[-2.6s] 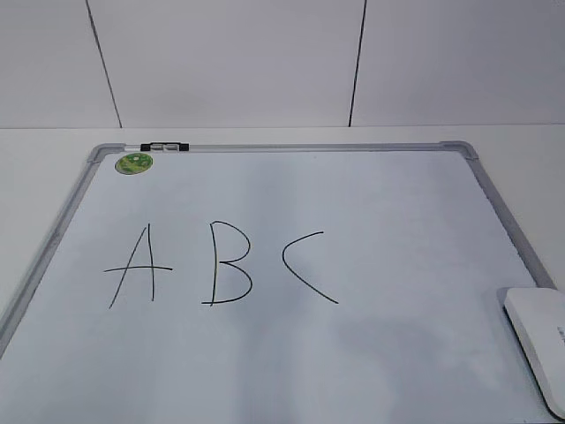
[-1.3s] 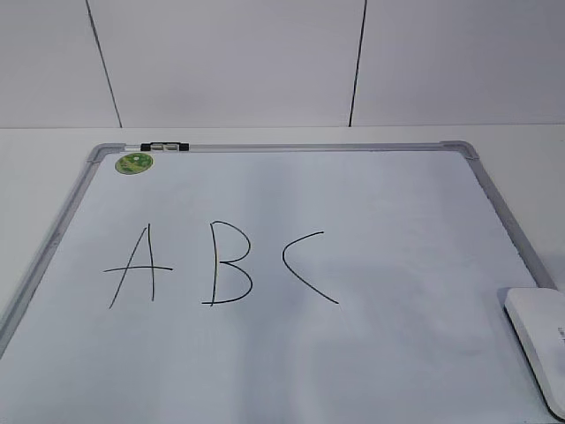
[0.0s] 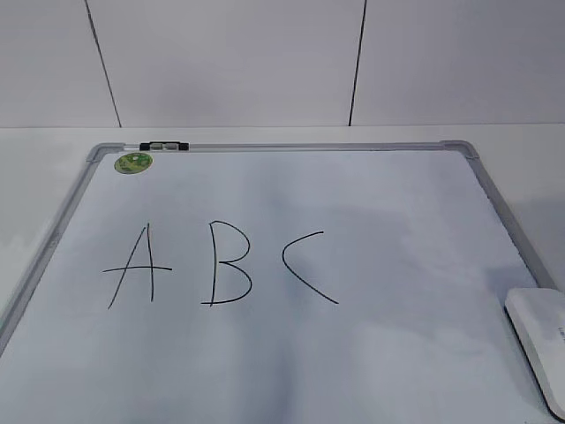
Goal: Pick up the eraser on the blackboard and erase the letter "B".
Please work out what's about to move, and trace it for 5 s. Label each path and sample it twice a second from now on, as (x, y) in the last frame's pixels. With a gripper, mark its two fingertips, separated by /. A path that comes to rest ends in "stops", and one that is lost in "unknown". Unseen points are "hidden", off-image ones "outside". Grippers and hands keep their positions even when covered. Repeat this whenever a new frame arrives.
robot's left gripper: outside/(10, 177) (54, 180)/(73, 181) (85, 196)/(103, 197) (98, 203)/(114, 204) (101, 217)/(117, 218) (109, 217)/(110, 217) stops
robot's right gripper: outside outside outside outside outside outside outside outside (545, 334)/outside (528, 330)/outside (521, 350)/outside

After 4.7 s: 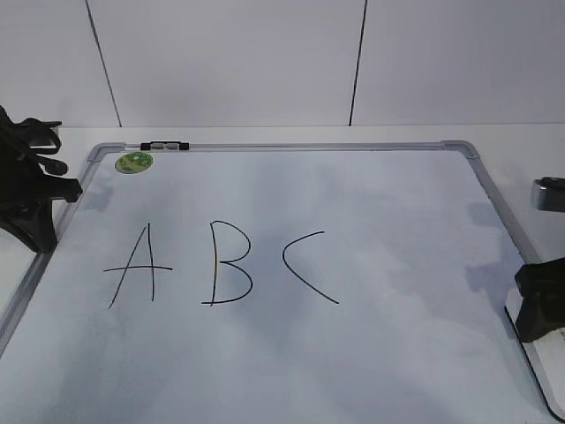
white eraser: (560, 352) (560, 354) (560, 356) (561, 358) (561, 359) (561, 360) (558, 334) (541, 287) (456, 243) (341, 247) (274, 271)
robot's right gripper: (527, 335)/outside (522, 351)/outside (523, 351)/outside (533, 361)/outside (530, 364)/outside (533, 364)/outside (525, 335)/outside (516, 285)/outside (426, 234)/(480, 228) (296, 233)/(345, 222) (233, 278)/(286, 270)

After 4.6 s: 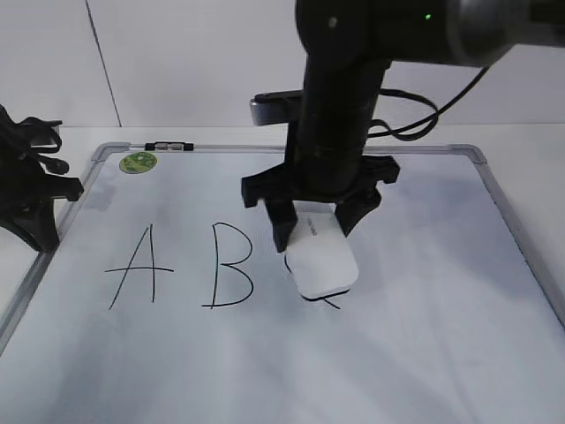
white eraser: (318, 249) (263, 276) (250, 291) (248, 292) (233, 252) (231, 216) (232, 212) (224, 201) (221, 217) (219, 237) (221, 264)
robot's right gripper: (279, 242)/(330, 231) (224, 277)/(276, 271) (211, 289)/(263, 284) (218, 292)/(269, 284) (204, 250)/(251, 241) (207, 205)/(249, 201) (204, 205)/(246, 200) (194, 201)/(238, 192) (175, 158)/(224, 151) (175, 220)/(230, 200) (194, 318)/(245, 283)

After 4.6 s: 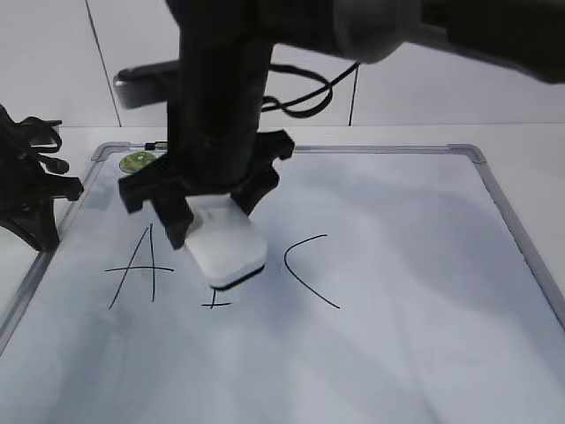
white eraser: (219, 239) (221, 267) (224, 295) (226, 322) (235, 299) (244, 276) (266, 247) (247, 218) (232, 239) (218, 261) (243, 221)
robot's right gripper: (170, 237)/(225, 215) (197, 323)/(247, 287) (184, 334)/(230, 297) (192, 337)/(237, 302) (214, 290)/(257, 267) (217, 278)/(259, 256) (235, 254)/(276, 232) (210, 210)/(255, 191) (181, 258)/(227, 244) (187, 262)/(231, 244) (222, 223)/(261, 210)

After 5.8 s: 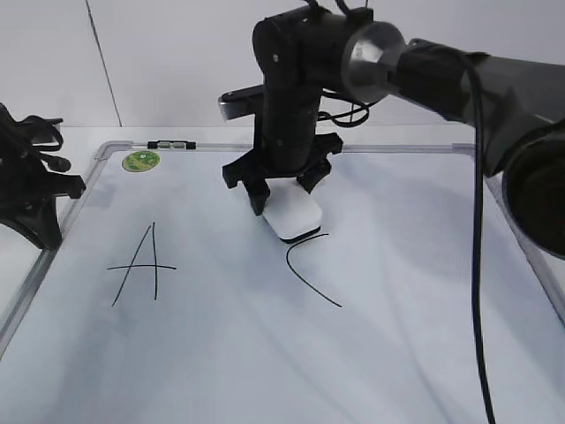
white eraser: (287, 206) (334, 150) (458, 156) (506, 208) (509, 216) (502, 226) (501, 231) (502, 234) (497, 218) (496, 208) (500, 208)
robot's right gripper: (258, 204)/(296, 191) (290, 136)/(331, 122) (427, 149)/(475, 140) (471, 203)/(520, 201) (473, 211)/(521, 212) (469, 224)/(515, 225) (471, 227)/(518, 227) (471, 236)/(521, 237) (465, 206)/(515, 209) stops

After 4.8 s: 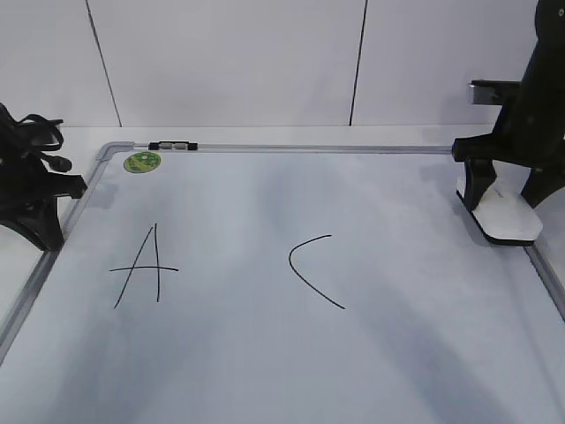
white eraser: (500, 208) (499, 209) (493, 223) stops
robot's left gripper: (117, 217)/(118, 217) (117, 217)/(118, 217) (118, 217)/(119, 217) (117, 217)/(120, 217) (112, 201)/(128, 201) (100, 168)/(117, 168) (24, 134)/(47, 135) outside outside outside outside
robot's right gripper: (468, 204)/(518, 206) (468, 205)/(519, 206) (466, 204)/(520, 205) (472, 186)/(526, 187) (473, 170)/(527, 173) (500, 126)/(559, 132) outside outside outside outside outside

